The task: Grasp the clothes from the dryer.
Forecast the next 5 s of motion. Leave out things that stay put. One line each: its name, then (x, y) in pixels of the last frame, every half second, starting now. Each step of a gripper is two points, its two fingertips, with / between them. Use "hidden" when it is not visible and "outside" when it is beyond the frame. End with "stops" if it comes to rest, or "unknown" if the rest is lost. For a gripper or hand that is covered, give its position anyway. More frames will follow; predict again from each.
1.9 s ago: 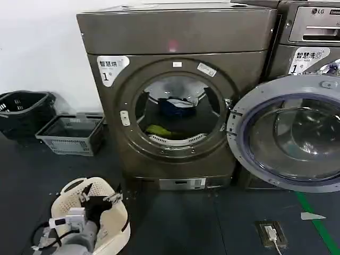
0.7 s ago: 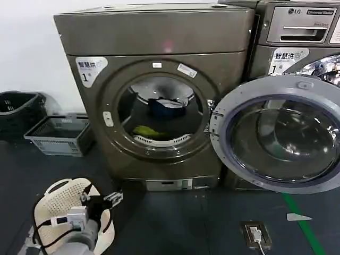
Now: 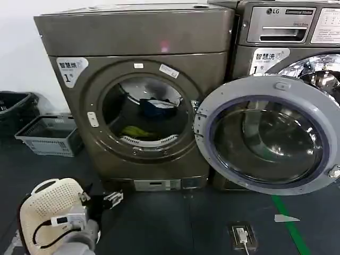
yellow-green garment: (139, 132) (129, 133) (127, 133) (125, 138) (123, 143) (121, 147) (120, 153) (118, 160) (117, 168) (115, 176) (115, 184)

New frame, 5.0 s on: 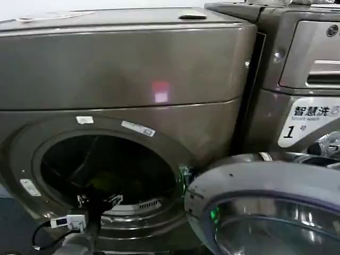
black robot gripper: (91, 184)/(120, 184) (92, 185)/(120, 185) (93, 176)/(120, 178) (91, 173)/(117, 180) (98, 172)/(111, 188) (107, 171)/(109, 192) (111, 171)/(110, 194) (114, 171)/(110, 195) (115, 172)/(111, 195) (116, 174)/(112, 195) (116, 179)/(114, 191)

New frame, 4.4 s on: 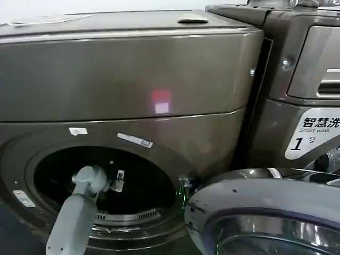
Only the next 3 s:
yellow-green garment: (115, 188) (118, 188) (121, 188) (134, 186) (144, 171) hidden hidden
black robot gripper: (116, 173)/(111, 196) (116, 178)/(113, 192) (117, 182)/(116, 188) (127, 180)/(125, 185) (138, 161)/(137, 166) (140, 135)/(139, 140) (135, 123)/(136, 127)

